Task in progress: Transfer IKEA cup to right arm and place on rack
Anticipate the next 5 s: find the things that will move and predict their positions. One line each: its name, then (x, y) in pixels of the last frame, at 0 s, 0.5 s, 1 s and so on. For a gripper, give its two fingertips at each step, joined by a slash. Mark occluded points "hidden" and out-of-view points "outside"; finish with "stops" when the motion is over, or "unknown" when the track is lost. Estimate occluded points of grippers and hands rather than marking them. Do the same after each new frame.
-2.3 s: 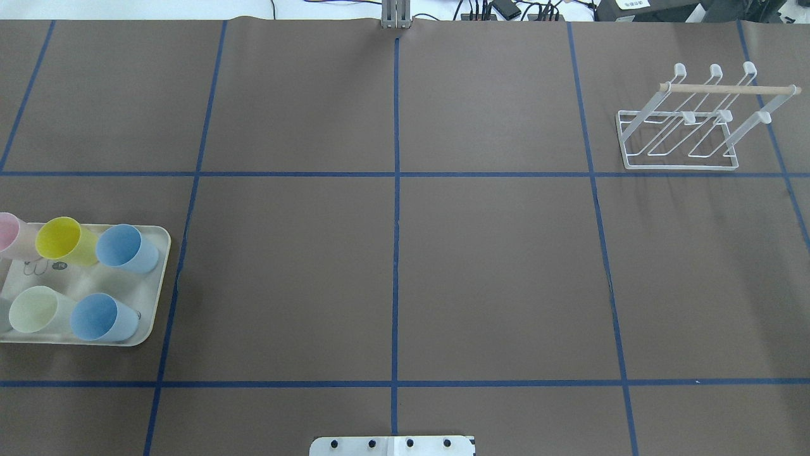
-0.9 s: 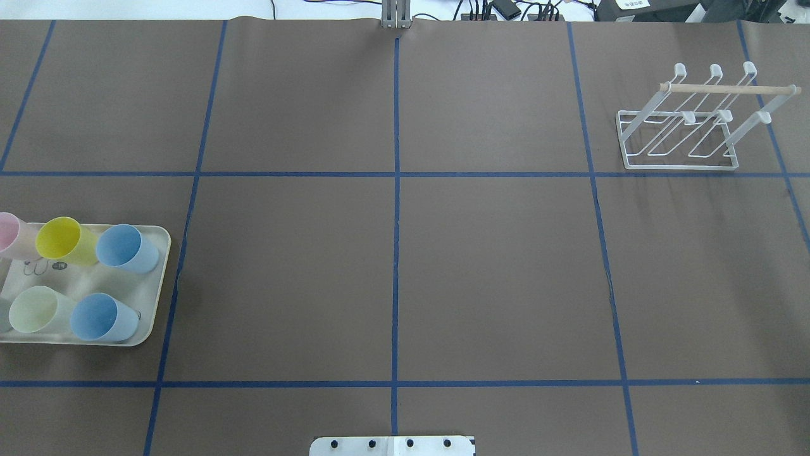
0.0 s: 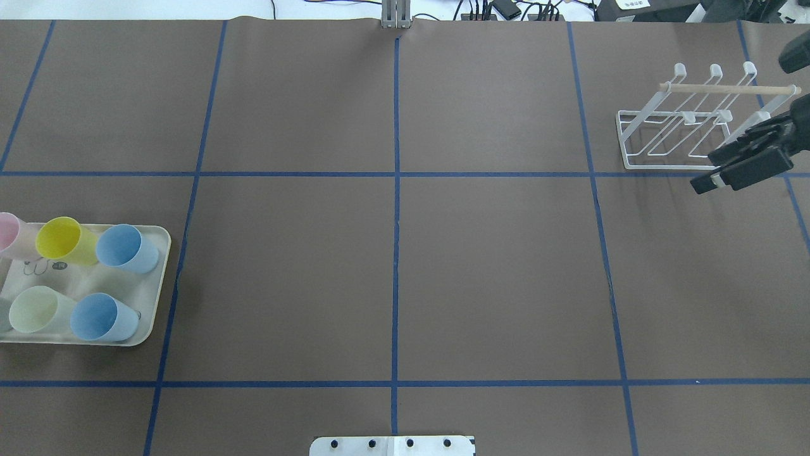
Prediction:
pink cup: (15, 237) (15, 237) (15, 237) (15, 237) (15, 237) (15, 237) (15, 237) (15, 235) (11, 217) (4, 180) (41, 148)
robot's right gripper: (695, 187)/(711, 162) (609, 187)/(627, 159) (529, 200)/(552, 166) (498, 220)/(518, 178) (483, 235)/(504, 192) (483, 236)/(503, 193) (483, 237)/(504, 193) (481, 238)/(502, 193) (471, 247)/(490, 200) (447, 267)/(463, 216) (420, 275)/(435, 223)

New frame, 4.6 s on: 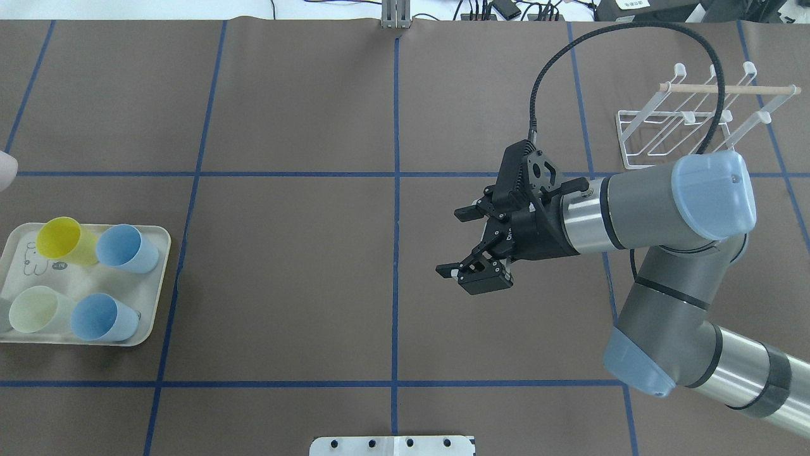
pink cup: (3, 170) (57, 139) (156, 143) (263, 164) (335, 191) (358, 214) (369, 229) (373, 236) (375, 237) (375, 237) (382, 227)
robot's left gripper: outside (0, 126)/(1, 126) (119, 140)/(119, 139) (236, 168)/(237, 167) (303, 194)/(303, 194) (325, 221)/(326, 221) (334, 234)/(335, 233) (339, 243)/(340, 242) (341, 243)/(341, 243) (338, 247)/(347, 239) (306, 232)/(335, 204)
robot's right gripper: (441, 270)/(457, 219) (411, 277)/(427, 225) (395, 287)/(409, 233) (384, 289)/(399, 234) (378, 285)/(395, 229) (374, 281)/(393, 225) (372, 280)/(390, 224) (371, 278)/(388, 224) (369, 271)/(383, 230) (369, 271)/(383, 230) (376, 263)/(390, 223)

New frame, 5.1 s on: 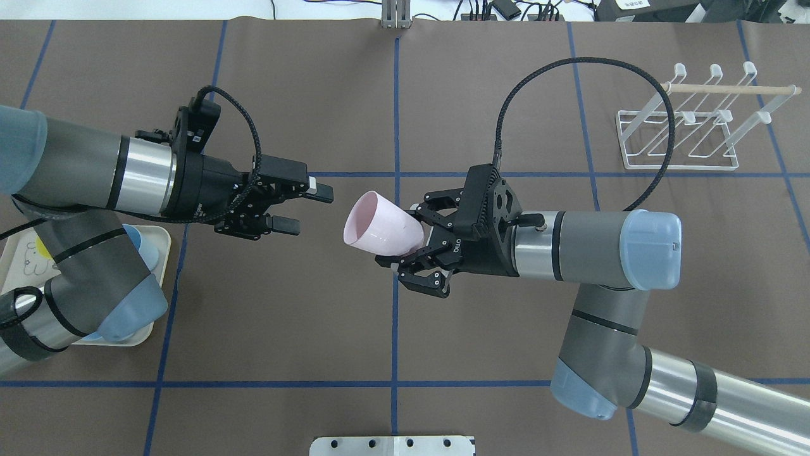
pink cup: (383, 225) (423, 166) (492, 98) hidden hidden hidden (743, 10) (745, 18) (722, 30) (719, 44) (718, 50)
robot's left gripper: (301, 226)/(331, 197) (259, 187)/(299, 166) (150, 133)/(202, 134) (27, 112)/(82, 127) (16, 112)/(70, 128) (18, 116)/(72, 131) (20, 117)/(73, 132) stops
robot's right gripper: (380, 257)/(394, 217) (418, 197)/(434, 160) (490, 129)/(502, 89) (622, 41)/outside outside outside (778, 3)/outside (783, 10)/outside (757, 22)/outside (755, 37)/(728, 16) (751, 44)/(724, 24)

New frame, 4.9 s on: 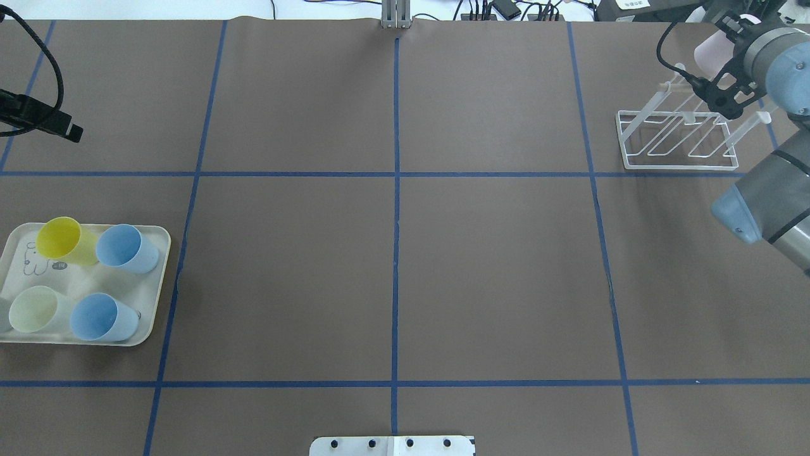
pink cup: (719, 49) (714, 56) (710, 63) (706, 70) (702, 75) (700, 79) (701, 80) (702, 81) hidden (702, 81) (702, 81)
robot's left gripper: (22, 120)/(75, 134) (22, 121)/(75, 135) (23, 122)/(76, 135) (23, 121)/(76, 135) (23, 121)/(76, 135) (23, 121)/(75, 135) (23, 122)/(76, 136) (19, 119)/(71, 136) outside/(45, 157) outside/(24, 184) outside/(34, 205)
robot's right gripper: (752, 43)/(725, 22) (746, 52)/(718, 32) (741, 61)/(713, 41) (739, 65)/(711, 46) (739, 67)/(709, 48) (740, 68)/(709, 48) (734, 60)/(702, 39) (707, 50)/(685, 16) (647, 91)/(657, 44) (583, 138)/(608, 90) (556, 160)/(583, 116)

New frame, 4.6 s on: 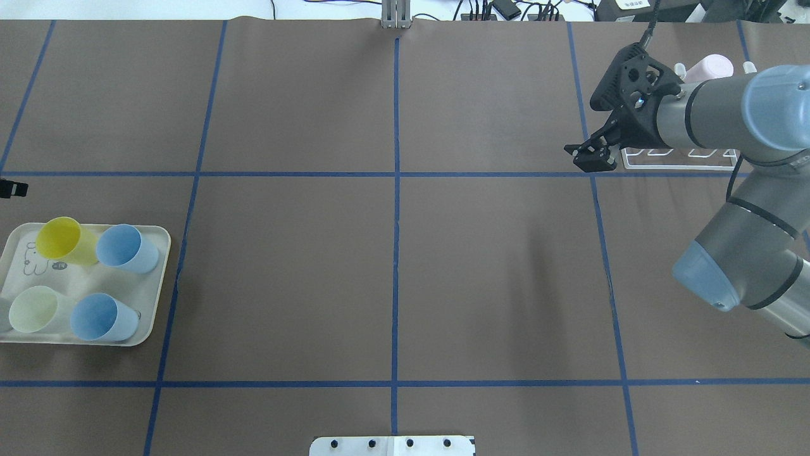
yellow cup: (67, 241) (68, 238) (70, 236) (71, 235) (69, 236) (61, 219) (50, 190) (72, 169) (162, 162) (253, 155) (318, 169)
robot's left gripper: outside/(21, 188) (4, 207)/(48, 214) (18, 220)/(58, 226) (37, 225)/(43, 226) (37, 227)/(38, 227) (36, 222)/(37, 222) (12, 196)/(13, 196) (8, 142)/(9, 142) (100, 117)/(101, 116) (210, 148)/(211, 148) (285, 165)/(285, 165)
robot's right gripper: (570, 148)/(596, 102) (555, 161)/(582, 117) (555, 162)/(582, 118) (553, 164)/(580, 120) (553, 164)/(580, 120) (544, 170)/(570, 125) (510, 191)/(533, 146) (465, 206)/(486, 159) (425, 220)/(445, 172) (406, 234)/(427, 185) (391, 244)/(413, 195)

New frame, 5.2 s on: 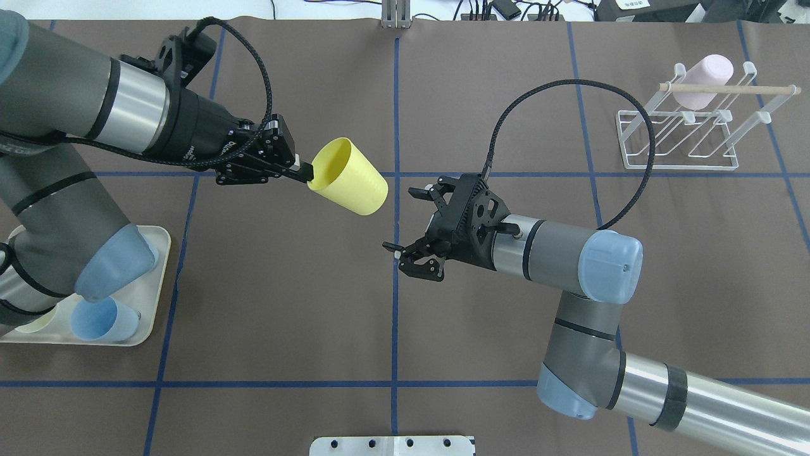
yellow cup: (348, 176) (376, 188) (382, 196) (386, 202) (386, 205) (387, 204) (404, 189) (434, 158) (506, 96) (574, 56) (639, 31)
robot's left gripper: (308, 173)/(309, 173) (339, 188)/(340, 188) (347, 195)/(347, 195) (350, 203)/(350, 203) (350, 203)/(350, 203) (345, 206)/(356, 199) (307, 194)/(346, 169) (227, 163)/(275, 150) (82, 137)/(135, 145) outside/(23, 135) outside/(9, 143)
robot's right gripper: (387, 244)/(410, 195) (384, 244)/(407, 195) (379, 242)/(404, 193) (377, 241)/(400, 193) (376, 236)/(394, 199) (377, 235)/(394, 200) (387, 229)/(404, 194) (430, 187)/(446, 154) (505, 125)/(514, 86) (632, 38)/outside outside

